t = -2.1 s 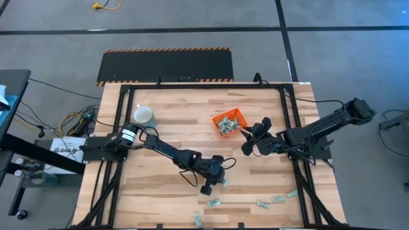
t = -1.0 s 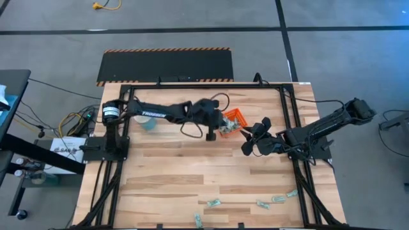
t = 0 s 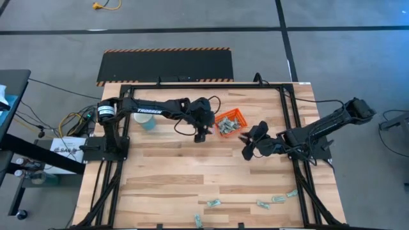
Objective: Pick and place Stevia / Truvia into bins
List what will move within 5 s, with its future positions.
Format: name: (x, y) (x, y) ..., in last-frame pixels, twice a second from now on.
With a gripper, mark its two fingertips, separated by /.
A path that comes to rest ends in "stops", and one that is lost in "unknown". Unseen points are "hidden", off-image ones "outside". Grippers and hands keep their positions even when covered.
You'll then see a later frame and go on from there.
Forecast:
green sweetener packet: (263, 204) hidden hidden (263, 204) (263, 204) hidden hidden hidden hidden hidden (226, 122)
robot's left gripper: (213, 128)/(212, 133) (204, 137)/(202, 142) (206, 136)/(205, 141) (206, 136)/(205, 141) (206, 136)/(205, 141) (206, 136)/(205, 141) (206, 136)/(205, 141) (206, 136)/(205, 141) (207, 136)/(205, 141) (206, 135)/(205, 140) (204, 133)/(203, 138)
robot's right gripper: (238, 137)/(240, 134) (240, 181)/(240, 177) (256, 204)/(258, 201) (264, 210)/(266, 207) (263, 206)/(265, 202) (261, 206)/(262, 203) (262, 206)/(264, 203) (261, 201)/(261, 201) (250, 178)/(250, 178) (244, 139)/(244, 138) (233, 122)/(233, 122)

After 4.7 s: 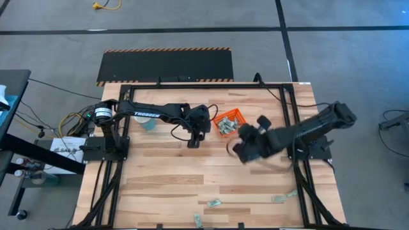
orange plastic basket: (229, 122) (229, 122) (229, 122) (229, 122) (229, 122) (229, 122) (229, 122) (230, 122) (233, 125) (237, 131) (240, 133)
green sweetener packet: (224, 125) (224, 125) (224, 125) (224, 125) (224, 125) (224, 125) (224, 125) (225, 125) (228, 129) (236, 135) hidden
green sweetener packet: hidden (226, 122) (226, 122) (226, 123) (226, 123) (226, 123) (226, 123) (226, 123) (230, 127) (236, 133) hidden
robot's left gripper: (206, 133)/(205, 138) (206, 132)/(205, 137) (206, 121)/(206, 126) (203, 117)/(203, 122) (209, 102)/(211, 106) (212, 101)/(214, 104) (212, 98)/(215, 101) (215, 105)/(218, 108) (216, 116)/(218, 120) (221, 131)/(223, 135) (227, 144)/(227, 149)
robot's right gripper: (243, 129)/(243, 129) (231, 120)/(231, 120) (229, 123)/(230, 119) (229, 123)/(232, 118) (236, 120)/(238, 117) (241, 125)/(242, 124) (247, 133)/(247, 133) (252, 143)/(252, 143) (257, 153)/(257, 153) (259, 157)/(259, 157) (256, 162)/(256, 162)

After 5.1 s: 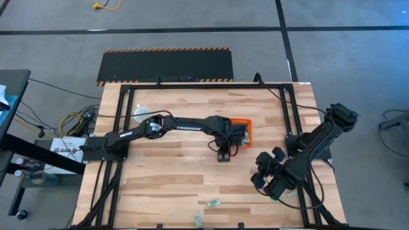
robot's left gripper: (227, 148)/(227, 153) (205, 164)/(203, 169) (200, 170)/(198, 175) (200, 172)/(197, 177) (200, 171)/(198, 177) (206, 173)/(205, 179) (215, 193)/(215, 199) (216, 191)/(218, 198) stops
robot's right gripper: (256, 163)/(256, 163) (269, 179)/(269, 179) (280, 195)/(280, 195) (285, 200)/(285, 200) (282, 204)/(283, 202) (280, 201)/(281, 196) (282, 203)/(282, 198) (282, 199)/(283, 196) (276, 192)/(276, 192) (256, 159)/(256, 159) (241, 142)/(241, 142)

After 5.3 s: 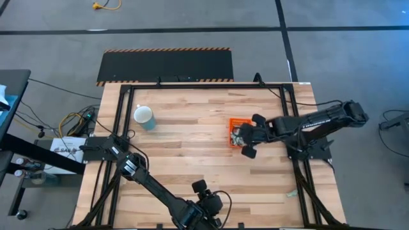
robot's left gripper: (217, 193)/(219, 199) (218, 194)/(220, 200) (215, 201)/(216, 207) (214, 197)/(216, 206) (212, 199)/(214, 207) (213, 199)/(213, 200) (229, 184)/(229, 184) (244, 139)/(244, 139) (240, 137)/(240, 139) (233, 140)/(235, 146) (213, 155)/(214, 163)
robot's right gripper: (243, 137)/(243, 137) (243, 138)/(245, 134) (261, 151)/(262, 147) (267, 168)/(267, 163) (264, 182)/(265, 177) (261, 186)/(261, 181) (260, 190)/(261, 185) (261, 190)/(261, 185) (261, 186)/(261, 181) (261, 186)/(261, 181) (267, 187)/(267, 182)

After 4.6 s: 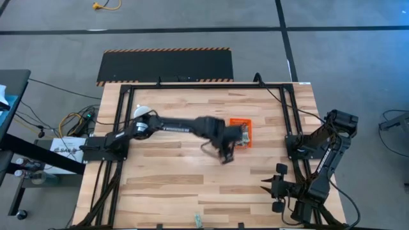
robot's left gripper: (226, 145)/(228, 152) (215, 158)/(216, 165) (215, 174)/(216, 182) (224, 179)/(225, 187) stops
robot's right gripper: (261, 186)/(262, 181) (270, 187)/(270, 182) (290, 194)/(290, 189) (295, 200)/(293, 190) (291, 200)/(289, 190) (292, 199)/(291, 191) (290, 196)/(289, 191) (288, 194)/(288, 193) (260, 178)/(260, 178) (244, 136)/(244, 136) (241, 129)/(242, 127)

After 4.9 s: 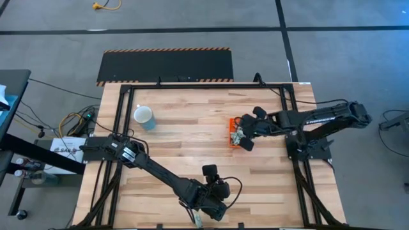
green sweetener packet: (198, 220) hidden hidden hidden hidden hidden hidden hidden hidden hidden (242, 135)
robot's left gripper: (224, 180)/(225, 187) (215, 186)/(215, 194) (198, 210)/(198, 219) (200, 215)/(196, 222) (202, 214)/(197, 221) (201, 215)/(196, 221) (200, 215)/(200, 216) (202, 201)/(202, 201) (225, 163)/(225, 163) (238, 137)/(238, 137) (238, 133)/(238, 133)
robot's right gripper: (241, 129)/(241, 128) (249, 138)/(250, 134) (259, 162)/(259, 158) (260, 167)/(261, 162) (260, 167)/(261, 163) (260, 167)/(260, 162) (260, 167)/(260, 162) (259, 166)/(260, 161) (258, 164)/(258, 160) (260, 164)/(261, 159) (264, 167)/(264, 162)

